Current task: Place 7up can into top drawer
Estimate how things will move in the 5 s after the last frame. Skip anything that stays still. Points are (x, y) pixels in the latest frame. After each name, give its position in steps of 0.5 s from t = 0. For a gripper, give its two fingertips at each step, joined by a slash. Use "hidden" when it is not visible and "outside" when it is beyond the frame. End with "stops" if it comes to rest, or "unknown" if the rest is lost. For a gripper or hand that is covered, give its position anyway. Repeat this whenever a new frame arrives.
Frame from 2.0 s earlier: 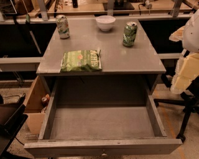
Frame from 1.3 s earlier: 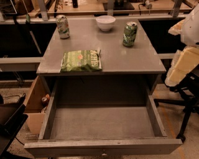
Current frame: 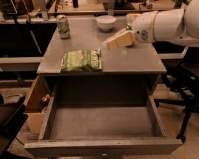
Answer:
robot gripper: (104, 46)/(127, 17) (101, 48)/(126, 20) (93, 42)/(116, 19) (81, 32)/(102, 16) (70, 21)/(88, 13) (64, 19)/(80, 13) (57, 18)/(72, 12) (56, 18)/(71, 13) (55, 21)/(69, 14) (54, 23)/(68, 15) (51, 25)/(64, 16)

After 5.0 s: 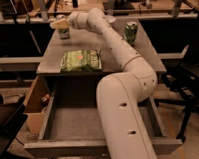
white and green 7up can: (63, 27) (63, 27) (59, 27) (58, 28) (57, 28) (60, 19) (63, 11) (64, 11) (59, 23) (62, 54) (72, 88)
robot gripper: (51, 25)/(64, 16) (47, 27)/(60, 17) (48, 25)/(56, 20) (49, 25)/(55, 20) (48, 25)/(54, 20) (51, 16)/(58, 11) (53, 8)/(63, 2) (52, 9)/(63, 2) (45, 22)/(60, 9) (48, 52)/(64, 40) (59, 84)/(75, 75)

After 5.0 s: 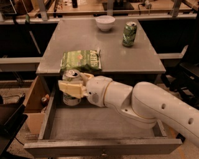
white and green 7up can: (72, 88) (73, 88) (78, 85) (91, 87) (104, 88) (105, 96) (104, 99) (101, 102) (99, 106) (99, 110) (100, 116)
robot gripper: (59, 84)/(75, 75) (61, 85)/(76, 75) (67, 82)/(80, 73) (81, 85)/(92, 74) (95, 88)/(104, 76) (97, 97)/(105, 83) (96, 100)/(103, 86) (93, 105)/(99, 90) (92, 110)/(97, 93) (92, 114)/(97, 98) (94, 119)/(98, 103)

